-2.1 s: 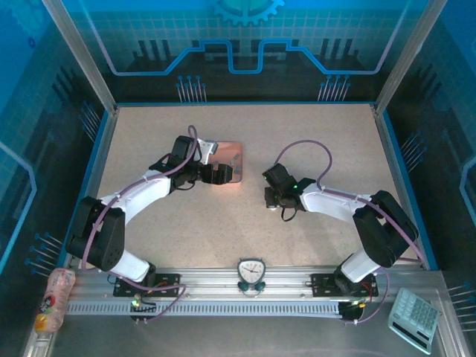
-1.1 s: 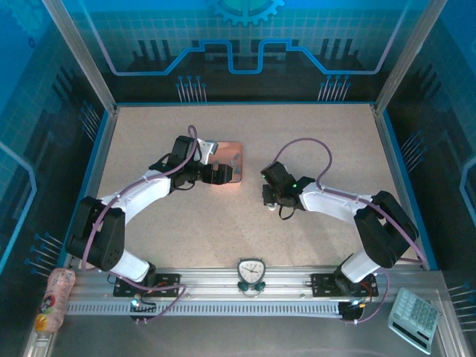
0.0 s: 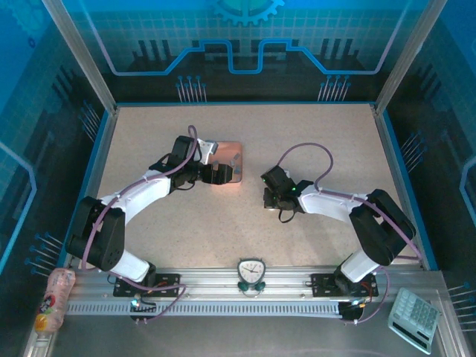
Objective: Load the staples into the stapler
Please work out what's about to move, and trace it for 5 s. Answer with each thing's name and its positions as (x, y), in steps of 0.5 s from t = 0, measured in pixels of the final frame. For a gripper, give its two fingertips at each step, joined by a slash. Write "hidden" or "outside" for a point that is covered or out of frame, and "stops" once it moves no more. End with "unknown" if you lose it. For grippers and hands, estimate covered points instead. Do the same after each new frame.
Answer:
robot's left gripper: (212, 170)/(231, 174) (212, 170)/(231, 174) (213, 171)/(231, 174) (223, 165)/(238, 168) (256, 168)/(267, 171) (269, 178)/(277, 180) (271, 187)/(277, 189) (262, 183)/(270, 186) (254, 177)/(263, 179) (253, 176)/(261, 178) (256, 170)/(265, 173)
robot's right gripper: (272, 198)/(274, 198) (271, 199)/(274, 199) (271, 193)/(278, 194) (273, 200)/(279, 201) (278, 216)/(283, 219) (274, 214)/(277, 216) (276, 212)/(280, 214) (273, 196)/(280, 199) (269, 194)/(276, 197) (269, 198)/(273, 199) (271, 196)/(277, 198)

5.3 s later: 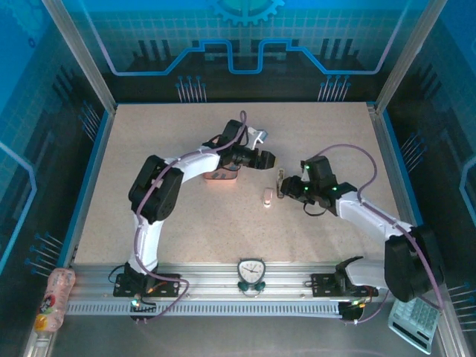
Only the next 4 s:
robot's left gripper: (266, 162)/(275, 164) (280, 169)/(288, 171) (285, 175)/(290, 176) (280, 178)/(286, 182) (268, 164)/(276, 166) (251, 157)/(262, 158) (177, 147)/(203, 145) (153, 170)/(178, 168) (148, 170)/(173, 167)
robot's right gripper: (283, 188)/(290, 191) (284, 199)/(289, 202) (285, 200)/(289, 202) (287, 188)/(294, 191) (282, 186)/(288, 189) (282, 186)/(289, 189) (295, 164)/(317, 168) (307, 160)/(332, 159) (306, 171)/(331, 168)

